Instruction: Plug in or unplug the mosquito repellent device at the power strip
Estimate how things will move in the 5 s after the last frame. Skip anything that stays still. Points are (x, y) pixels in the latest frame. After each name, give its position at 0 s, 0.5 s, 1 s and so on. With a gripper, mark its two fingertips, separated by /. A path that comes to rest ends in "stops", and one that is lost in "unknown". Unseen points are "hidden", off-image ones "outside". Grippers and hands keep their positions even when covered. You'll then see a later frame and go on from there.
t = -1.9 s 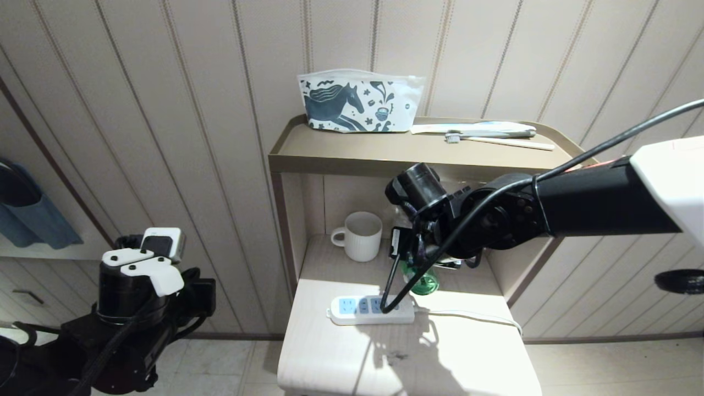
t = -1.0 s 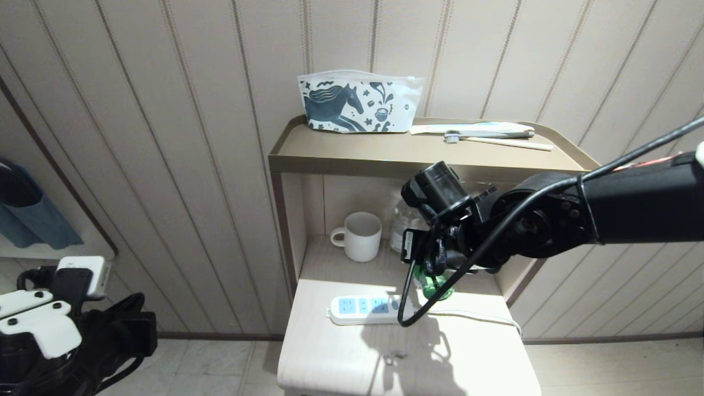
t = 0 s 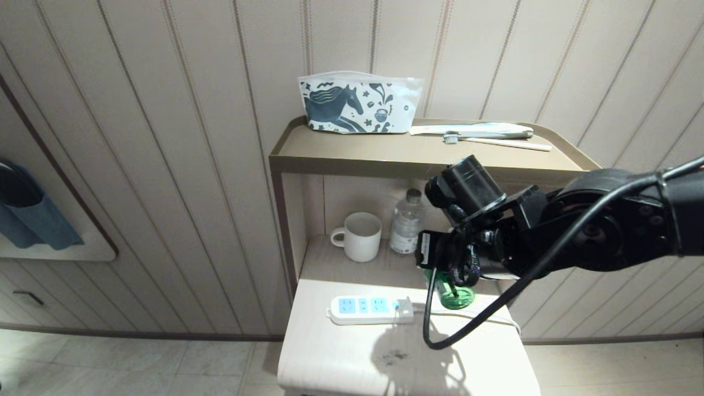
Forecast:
green mosquito repellent device: (447, 275) (465, 274) (482, 274) (492, 277) (495, 284) (498, 291) (489, 287) (492, 292) (507, 300) (518, 304) (519, 301)
right gripper: (416, 252)/(445, 243) (430, 249)/(462, 241) (443, 246)/(477, 239) (450, 247)/(485, 240) (452, 254)/(488, 247) (454, 260)/(490, 253) (447, 257)/(482, 250) (450, 262)/(485, 254) (460, 269)/(497, 262) (470, 272)/(507, 265) (471, 269)/(508, 262)

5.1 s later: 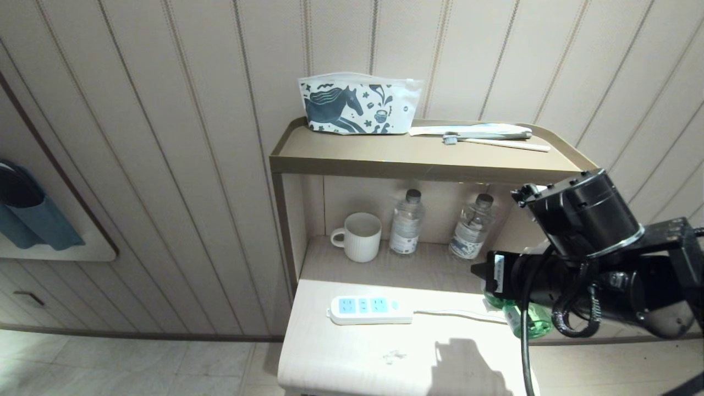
green mosquito repellent device: (519, 300) (519, 304) (518, 304) (516, 303) (517, 300) (522, 285) (527, 270) (538, 252) (549, 247) (542, 249) (521, 251)
white power strip: (372, 309) (372, 309) (372, 309) (372, 307) (373, 293) (376, 275) (379, 257) (381, 244) stops
right gripper: (471, 268)/(508, 262) (470, 272)/(507, 265) (468, 271)/(506, 265) (468, 270)/(505, 263) (468, 267)/(506, 261) (472, 251)/(513, 247) (476, 235)/(520, 233) (487, 218)/(535, 218) (503, 210)/(555, 214) (502, 210)/(556, 214) (480, 214)/(532, 218)

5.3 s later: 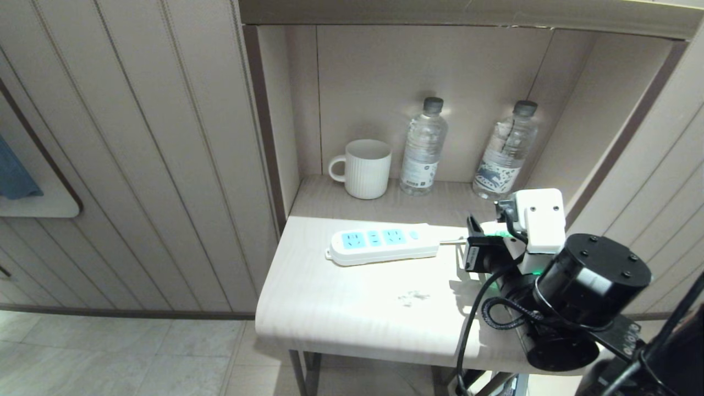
green mosquito repellent device: (510, 252) (507, 248) (503, 245) (520, 251) (533, 256) stops
right gripper: (469, 217)/(519, 220) (465, 214)/(515, 217) (461, 212)/(511, 215) (463, 202)/(535, 207) (465, 198)/(551, 204) (476, 196)/(548, 197) (509, 190)/(538, 188) (600, 188)/(610, 185) outside outside outside

